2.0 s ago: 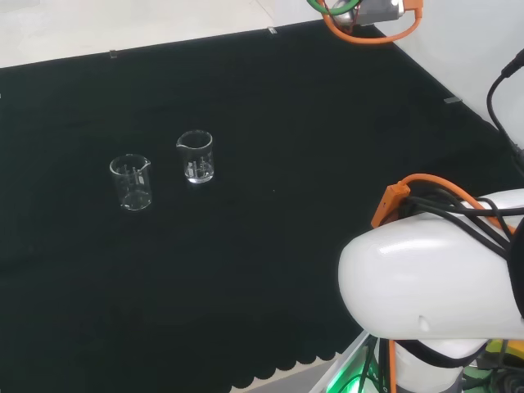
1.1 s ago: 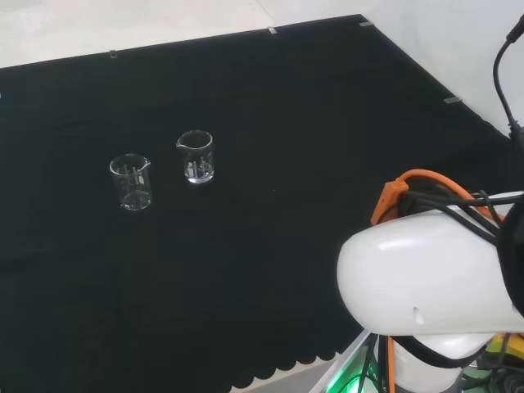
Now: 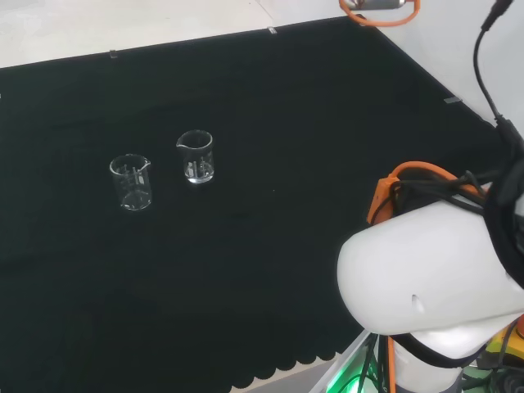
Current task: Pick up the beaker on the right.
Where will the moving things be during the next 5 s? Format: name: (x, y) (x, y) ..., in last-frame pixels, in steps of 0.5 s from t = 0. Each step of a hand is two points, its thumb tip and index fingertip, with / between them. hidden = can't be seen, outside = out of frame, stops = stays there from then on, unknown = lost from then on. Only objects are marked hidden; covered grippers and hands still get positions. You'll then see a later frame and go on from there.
white and black robot hand: outside outside (254, 57)/(261, 20) (249, 65)/(255, 28) (242, 79)/(246, 42) (236, 92)/(237, 56) (232, 107)/(228, 70) (228, 121)/(222, 84) (222, 129)/(216, 93) (215, 132)/(207, 98) (214, 140)/(204, 104)

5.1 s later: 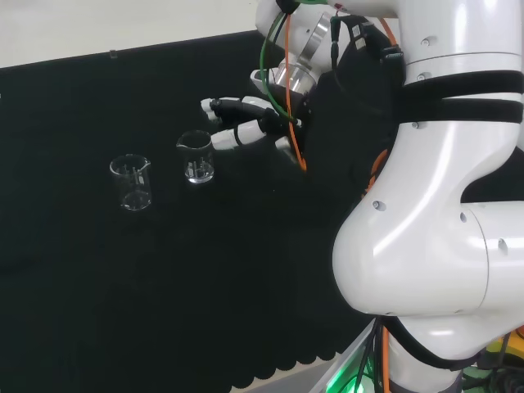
white and black robot hand: (214, 142)/(204, 105) (212, 150)/(203, 112) (209, 154)/(202, 116) (205, 158)/(196, 120) (200, 160)/(192, 123) (197, 161)/(189, 124) (196, 163)/(190, 126) (195, 163)/(189, 128) (193, 162)/(186, 129) stops

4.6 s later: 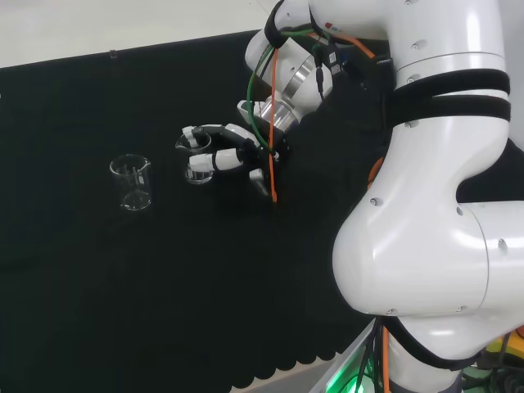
clear glass beaker with liquid: (196, 157) (196, 157) (195, 157) (195, 158) (197, 151) (197, 145) (195, 140) (194, 134) (193, 131) stops
white and black robot hand: (192, 163)/(185, 133) (192, 162)/(185, 133) (191, 162)/(184, 135) (189, 163)/(184, 138) (189, 156)/(187, 132) (188, 150)/(186, 125) (188, 144)/(185, 119) (187, 139)/(183, 113) (186, 136)/(181, 110) (186, 135)/(180, 107) (185, 133)/(179, 105)

